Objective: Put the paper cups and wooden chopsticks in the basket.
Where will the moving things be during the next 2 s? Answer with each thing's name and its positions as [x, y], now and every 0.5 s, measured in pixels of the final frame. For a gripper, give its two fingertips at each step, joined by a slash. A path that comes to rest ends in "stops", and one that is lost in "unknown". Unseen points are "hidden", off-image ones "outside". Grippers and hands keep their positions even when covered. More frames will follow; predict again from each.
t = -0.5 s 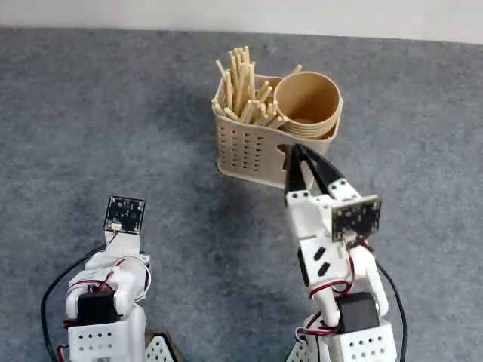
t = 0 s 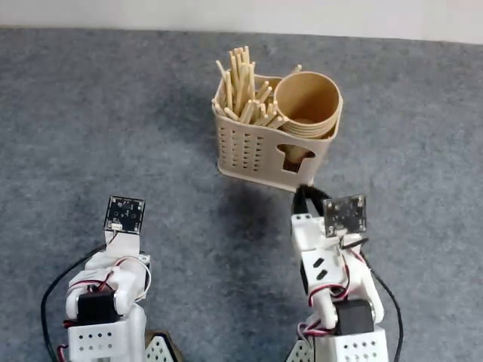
right gripper: [304, 186]/[300, 186] [329, 237]/[325, 237] [343, 263]/[338, 262] [347, 268]/[343, 268] [347, 268]/[343, 268]

